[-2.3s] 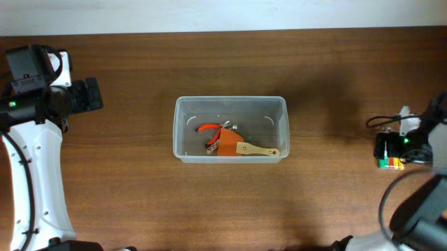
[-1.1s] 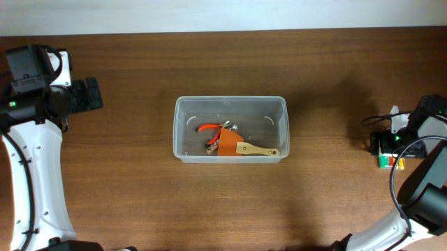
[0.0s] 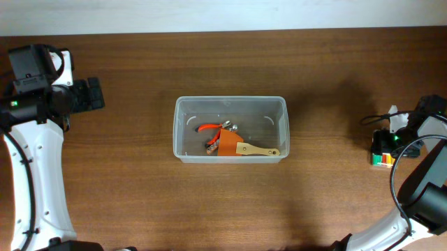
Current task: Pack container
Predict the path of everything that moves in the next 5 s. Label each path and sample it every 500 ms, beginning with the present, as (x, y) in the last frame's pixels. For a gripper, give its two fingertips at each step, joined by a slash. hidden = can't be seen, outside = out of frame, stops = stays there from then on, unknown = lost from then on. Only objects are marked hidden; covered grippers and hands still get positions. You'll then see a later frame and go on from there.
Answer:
clear pack of colored markers: (383, 148) (384, 145) (384, 142) (356, 111) (257, 102) (249, 136) (256, 144) (256, 146) stops
robot's left gripper: (56, 96)/(97, 90) (56, 96)/(97, 90) (57, 99)/(99, 93) (62, 113)/(103, 107) (66, 124)/(106, 117) (66, 124)/(106, 118) (67, 124)/(107, 117) (67, 124)/(107, 117) (71, 111)/(110, 108) (101, 48)/(141, 61) (109, 63)/(148, 76)
robot's right gripper: (372, 150)/(393, 152) (374, 149)/(391, 151) (373, 144)/(390, 147) (352, 97)/(370, 94) (252, 107)/(259, 88) (247, 144)/(249, 127) (256, 151)/(258, 135) (254, 156)/(258, 128) (254, 87)/(278, 61) (351, 40)/(395, 36) (391, 81)/(438, 90)

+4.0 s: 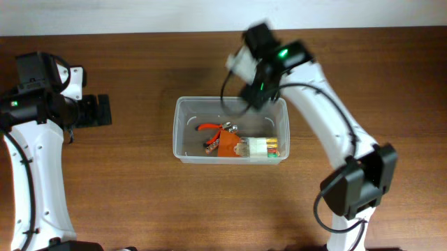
robot's left gripper: (71, 111)/(110, 108) (101, 48)/(141, 61) (109, 63)/(148, 76) (108, 113)/(148, 115) (117, 127)/(155, 130) (113, 135)/(151, 135) (116, 156)/(153, 156) stops
robot's right gripper: (254, 87)/(278, 61) (351, 40)/(395, 36) (391, 81)/(438, 90) (345, 157)/(390, 158) (341, 173)/(385, 172) (340, 173)/(384, 172) (344, 181)/(391, 181) (333, 159)/(378, 156) (317, 155)/(355, 152) stops

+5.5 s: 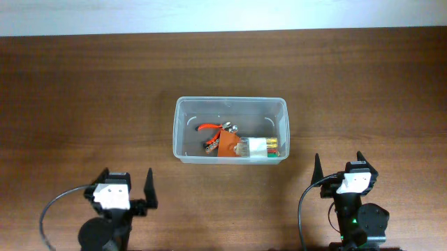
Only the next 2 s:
robot's left gripper: (110, 168)/(150, 169) (115, 157)/(154, 158) (119, 158)/(157, 161) stops

